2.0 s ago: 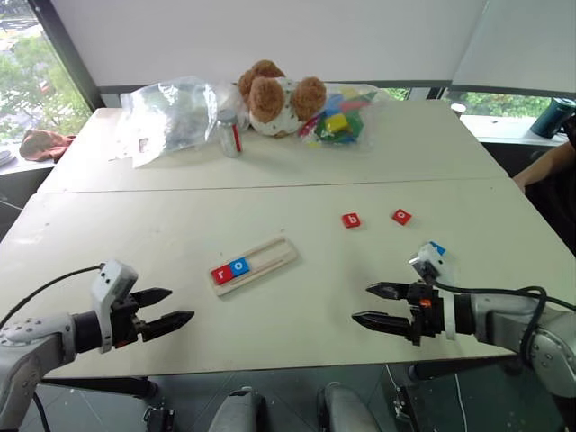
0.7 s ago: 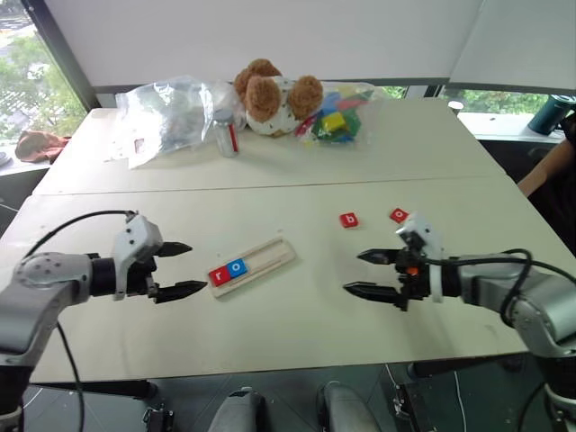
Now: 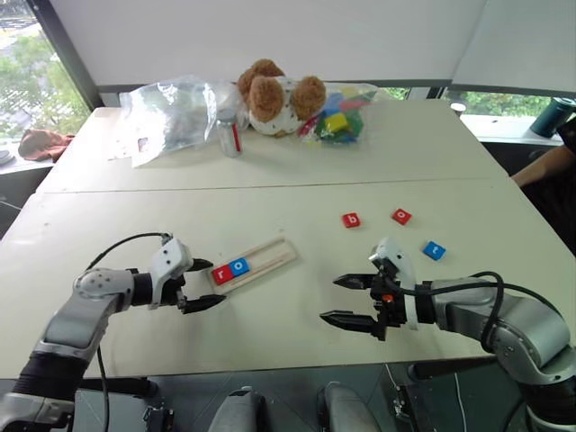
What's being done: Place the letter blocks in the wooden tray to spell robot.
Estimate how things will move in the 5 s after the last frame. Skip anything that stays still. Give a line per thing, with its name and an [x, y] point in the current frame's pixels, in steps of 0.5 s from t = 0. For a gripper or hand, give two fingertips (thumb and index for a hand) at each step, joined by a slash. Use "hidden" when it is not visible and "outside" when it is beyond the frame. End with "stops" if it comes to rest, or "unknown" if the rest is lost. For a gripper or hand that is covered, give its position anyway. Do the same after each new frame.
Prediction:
wooden tray: [253, 266] [256, 265] [285, 267] [304, 266] stops
red letter r block: [221, 274] [226, 273] [252, 267] [273, 262] [273, 262] [271, 264] stops
blue letter o block: [239, 266] [242, 266] [270, 265] [290, 262] [291, 263] [289, 264] stops
red letter b block: [351, 220] [351, 220] [351, 220] [351, 220] [355, 219] [363, 216] [370, 212] [381, 248] [384, 263] stops
left gripper: [213, 264]/[227, 296] [222, 262]/[236, 290] [252, 256]/[258, 286] [274, 249]/[276, 283] [268, 248]/[270, 283] [250, 243]/[255, 281] [231, 239]/[240, 278] [254, 238]/[259, 280] [258, 240]/[263, 282] [248, 246]/[254, 286] [236, 244]/[245, 282]
right gripper: [332, 282]/[319, 315] [330, 276]/[316, 310] [372, 225]/[345, 248] [395, 224]/[362, 238] [390, 224]/[361, 234] [384, 217]/[362, 224] [378, 210]/[363, 214] [390, 247]/[370, 246] [396, 258]/[373, 266] [391, 252]/[382, 286] [377, 249]/[371, 276]
person's hand: [520, 186]/[514, 188] [523, 187]/[517, 189] [530, 188]/[525, 193] [543, 196]/[536, 204] [538, 192]/[529, 197] [525, 184]/[516, 183] [513, 175]/[503, 169] [510, 175]/[500, 172] [511, 179]/[502, 178] [521, 191]/[516, 194] [536, 201]/[531, 206]

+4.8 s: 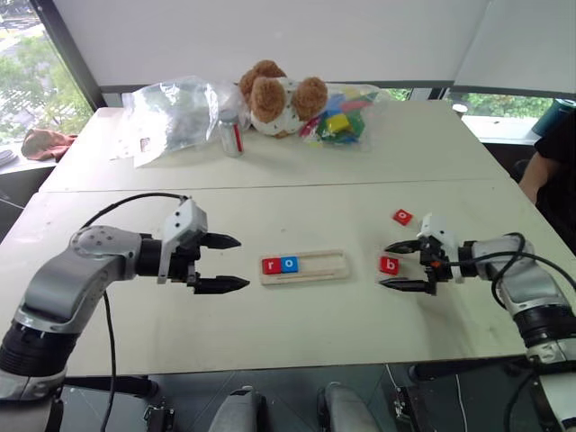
red letter b block: [389, 266] [368, 258] [326, 259] [308, 259] [306, 260] [304, 260] stops
left gripper: [241, 244]/[250, 282] [229, 245]/[238, 283] [227, 254]/[236, 292] [227, 256]/[236, 294] [228, 254]/[238, 291] [229, 252]/[240, 289] [232, 251]/[242, 288] [237, 250]/[247, 287] [257, 243]/[266, 281] [270, 239]/[280, 278] [269, 240]/[279, 279]
right gripper: [384, 249]/[378, 282] [365, 249]/[362, 266] [323, 249]/[323, 268] [304, 249]/[306, 271] [300, 248]/[305, 277] [296, 247]/[303, 282] [298, 254]/[306, 289] [323, 219]/[320, 253] [379, 218]/[360, 230] [410, 219]/[380, 218] [399, 219]/[374, 221]
person's hand: [535, 199]/[529, 203] [539, 203]/[534, 210] [542, 196]/[532, 205] [539, 191]/[526, 198] [530, 189]/[519, 190] [522, 186]/[511, 181] [551, 175]/[530, 174] outside outside outside outside

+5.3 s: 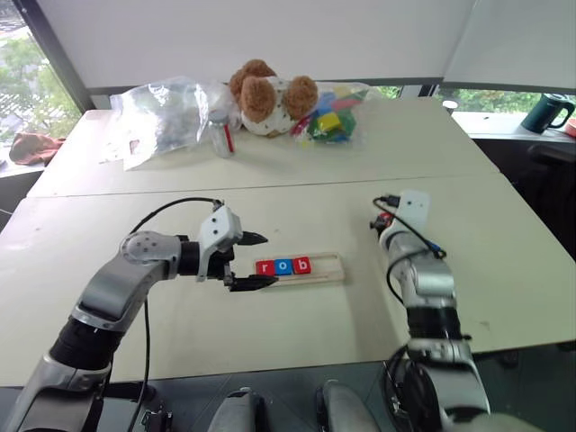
red letter o block: [386, 220] [384, 256] [384, 264] [388, 266] [383, 264] [346, 251] [325, 265] [320, 260] [318, 263] stops
left gripper: [268, 240]/[279, 279] [267, 246]/[276, 284] [260, 246]/[267, 284] [247, 244]/[255, 282] [234, 247]/[244, 284] [214, 251]/[224, 285] [232, 258]/[241, 294] [241, 258]/[250, 295] [243, 259]/[252, 295] stops
right gripper: [392, 220]/[373, 223] [395, 258]/[372, 258] [390, 256]/[373, 267] [385, 246]/[379, 277] [382, 249]/[381, 275] [345, 241]/[346, 261] [323, 256]/[328, 275] [320, 250]/[322, 270] [313, 247]/[319, 276] [308, 241]/[318, 280] [311, 238]/[318, 275]
person's hand: outside [543, 167]/[526, 171] [534, 178]/[522, 181] [525, 191]/[519, 195] [536, 188]/[528, 195] [547, 188]/[538, 195] stops

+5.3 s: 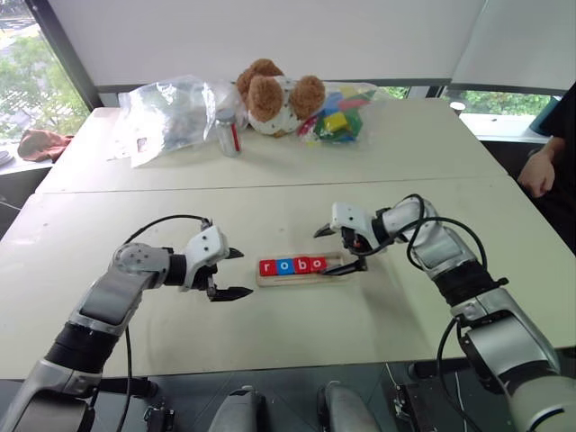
blue letter t block: hidden [435, 251] [432, 249] [418, 248] [401, 247] [384, 247] [381, 259] [381, 260] [381, 260] [371, 257] [343, 258]
left gripper: [245, 256]/[254, 291] [249, 254]/[259, 290] [272, 244]/[280, 283] [271, 245]/[278, 284] [263, 248]/[271, 287] [255, 251]/[263, 290] [247, 250]/[254, 288] [244, 244]/[247, 286] [243, 249]/[245, 292] [227, 256]/[230, 296] [230, 260]/[235, 298]
right gripper: [313, 237]/[318, 273] [336, 204]/[329, 240] [428, 227]/[401, 230] [434, 239]/[406, 235] [415, 244]/[391, 242] [395, 248]/[375, 249] [398, 256]/[366, 256] [389, 245]/[374, 271] [382, 248]/[377, 279] [371, 246]/[369, 268] [342, 249]/[346, 267]
person's hand: [546, 188]/[536, 196] [549, 189]/[539, 198] [543, 187]/[534, 195] [539, 185]/[529, 193] [536, 184]/[526, 192] [533, 183]/[523, 191] [540, 186]/[530, 195] stops

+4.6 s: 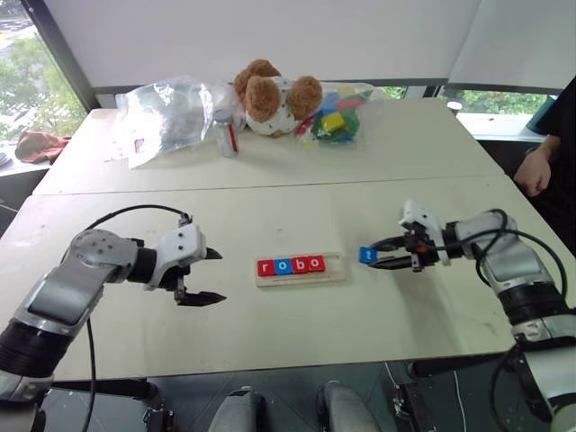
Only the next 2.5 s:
blue letter t block: [368, 256] [337, 259] [333, 261] stops
left gripper: [223, 257]/[227, 297] [231, 260]/[238, 299] [232, 259]/[240, 298] [239, 257]/[248, 295] [243, 254]/[252, 293] [243, 253]/[252, 291]
right gripper: [369, 246]/[367, 265] [336, 250]/[340, 268] [332, 251]/[337, 270] [329, 252]/[334, 270] [324, 236]/[330, 272] [330, 216]/[328, 249]

